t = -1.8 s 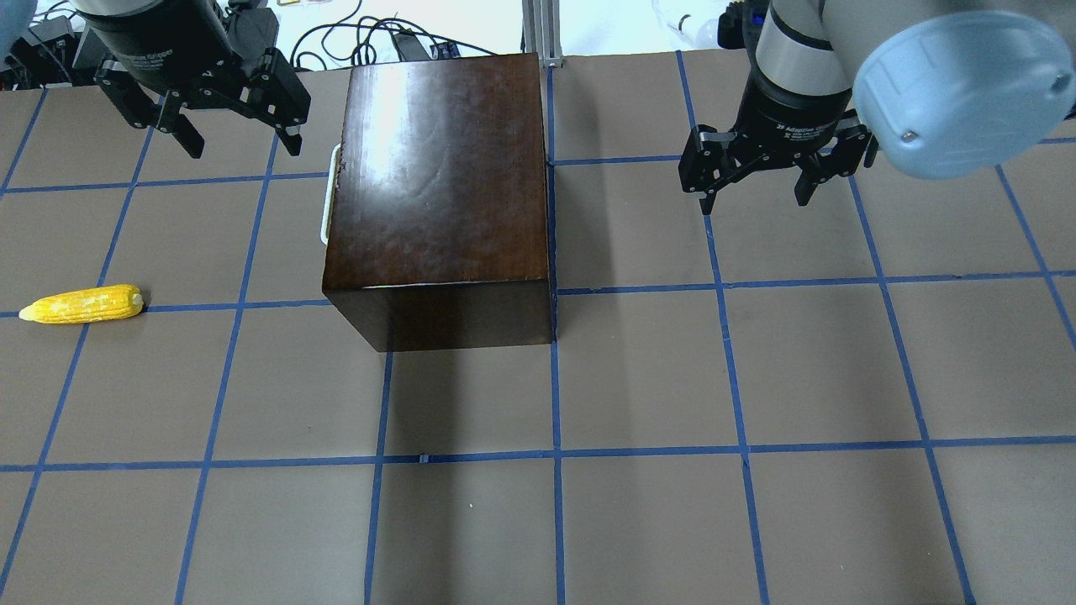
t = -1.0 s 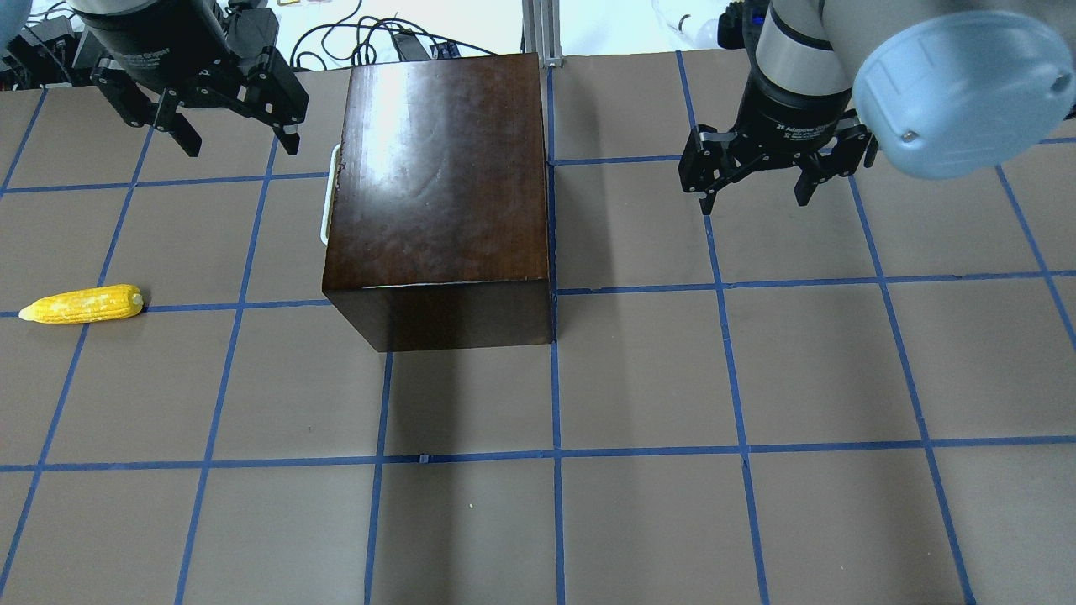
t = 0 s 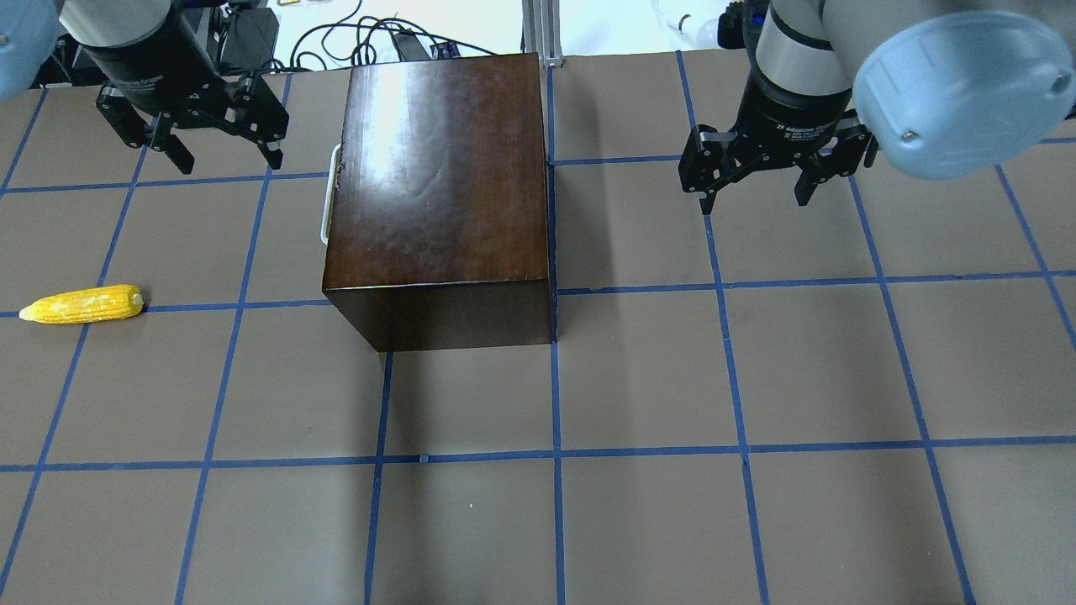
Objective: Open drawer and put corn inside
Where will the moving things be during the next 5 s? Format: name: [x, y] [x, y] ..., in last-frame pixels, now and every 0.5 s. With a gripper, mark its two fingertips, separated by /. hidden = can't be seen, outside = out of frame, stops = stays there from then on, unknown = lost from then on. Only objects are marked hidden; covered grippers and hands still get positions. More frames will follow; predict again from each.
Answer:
robot's left gripper: [196, 169]/[278, 164] [194, 187]/[263, 176] [227, 196]/[285, 185] [255, 206]/[309, 192] [272, 208]/[323, 189] [280, 214]/[329, 195] [283, 214]/[332, 196] [292, 209]/[339, 189] [296, 212]/[342, 194] [297, 212]/[342, 196] [289, 211]/[333, 195]

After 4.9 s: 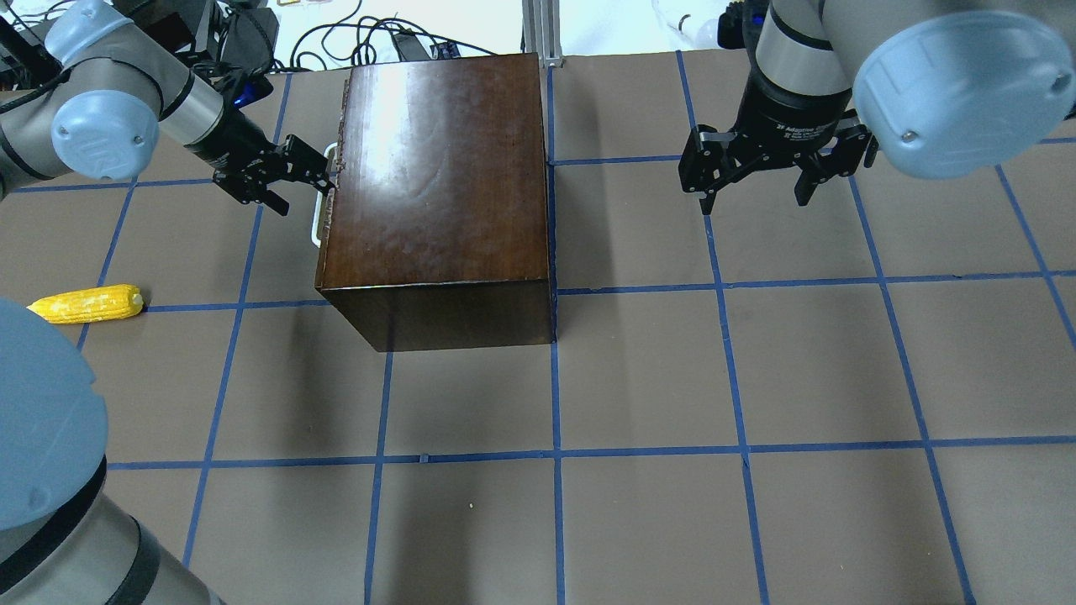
wooden drawer with white handle: [417, 202] [396, 202] [376, 203] [355, 203] stops
robot's left gripper: [291, 211]/[335, 196] [257, 211]/[300, 194] [233, 212]/[276, 193] [221, 211]/[264, 191] [216, 208]/[260, 188] [158, 211]/[206, 197] [62, 244]/[104, 258] [39, 258]/[50, 298] [65, 266]/[65, 315] [85, 284]/[78, 335] [96, 291]/[88, 336]

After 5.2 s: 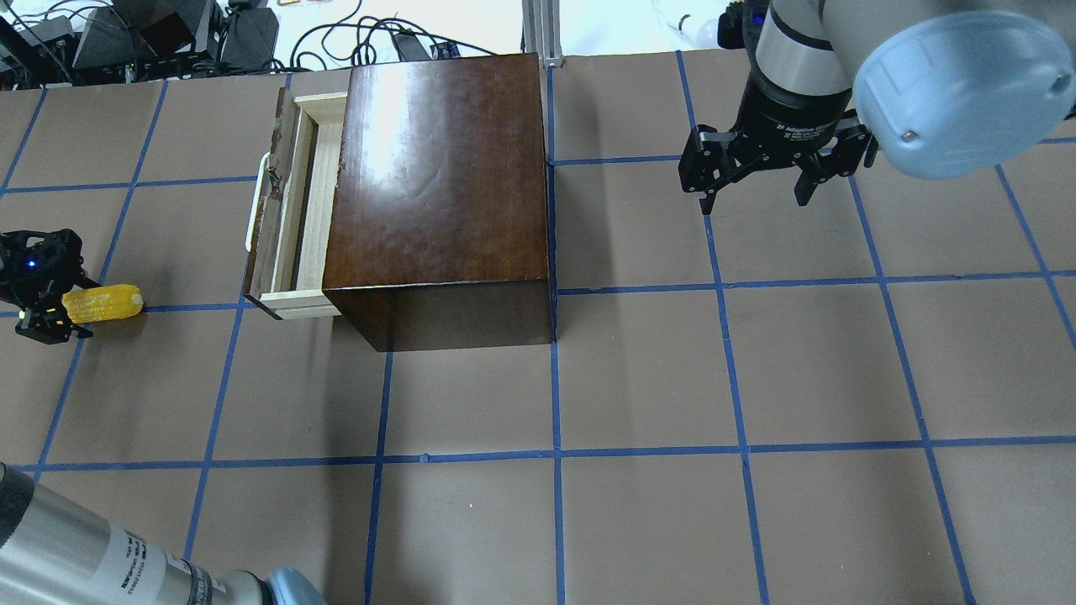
yellow corn cob: [84, 304] [77, 294] [73, 256] [121, 215] [169, 175] [220, 151] [277, 159] [289, 171] [299, 182] [313, 197] [314, 197]
robot's left gripper: [94, 294]/[89, 325] [89, 291]/[87, 306] [82, 256]/[82, 271] [93, 190]/[99, 204] [154, 148]/[168, 157] [229, 145]/[247, 149] [272, 154]/[290, 155] [287, 168]/[305, 168] [288, 172]/[311, 171] [261, 162]/[324, 160] [256, 146]/[324, 146]

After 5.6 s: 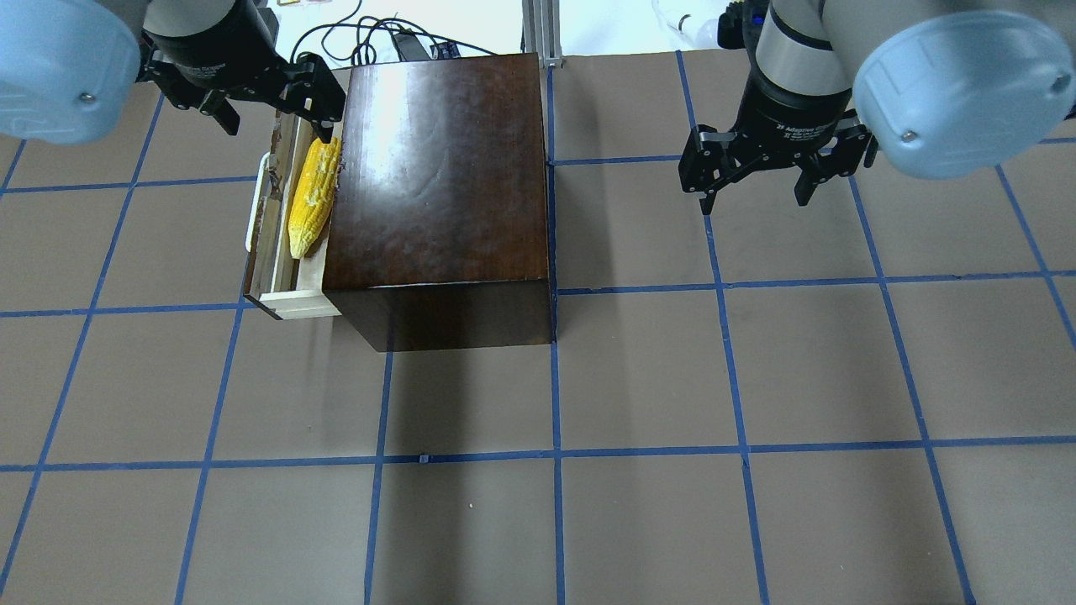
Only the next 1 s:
robot's left gripper: [242, 128]/[327, 135] [222, 148]/[311, 149] [213, 154]/[300, 152]

